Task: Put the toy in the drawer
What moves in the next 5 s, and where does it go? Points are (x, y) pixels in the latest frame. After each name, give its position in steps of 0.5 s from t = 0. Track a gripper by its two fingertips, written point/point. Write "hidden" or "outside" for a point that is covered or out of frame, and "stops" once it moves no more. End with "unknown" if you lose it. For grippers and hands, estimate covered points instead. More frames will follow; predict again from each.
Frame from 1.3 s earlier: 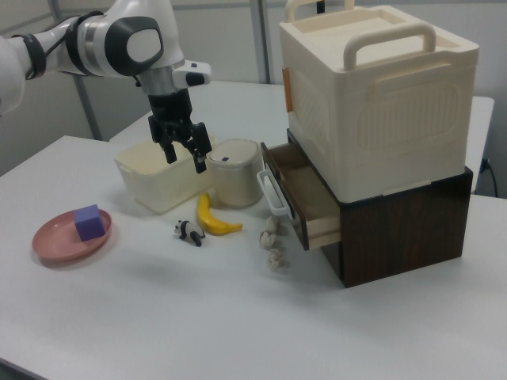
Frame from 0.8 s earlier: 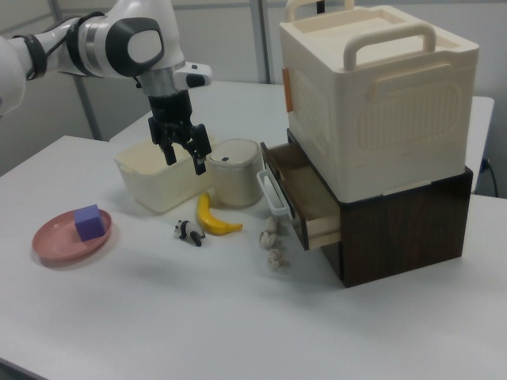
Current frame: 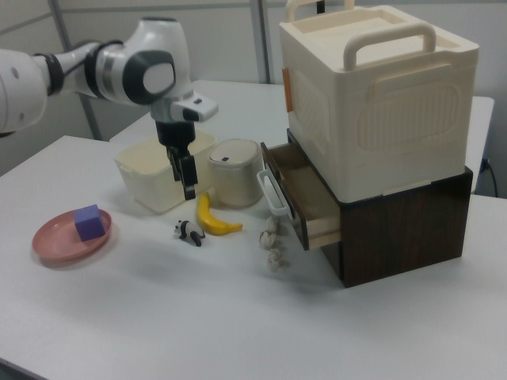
black and white panda toy: (189, 232) (189, 232) (189, 232) (190, 231) (210, 205) (230, 179) (255, 164) (290, 168) (304, 182) (308, 189) (307, 188)
yellow banana: (213, 219) (213, 219) (213, 219) (213, 219) (219, 214) (225, 209) (228, 206) stops
black robot gripper: (178, 180)/(190, 198) (179, 194)/(188, 211) (180, 208)/(186, 224) (181, 221)/(184, 236) (201, 197)/(204, 211) (221, 172)/(224, 186) (246, 158)/(249, 171) (280, 162)/(283, 174) (281, 160)/(291, 176) (238, 154)/(258, 170) (176, 147)/(207, 161)

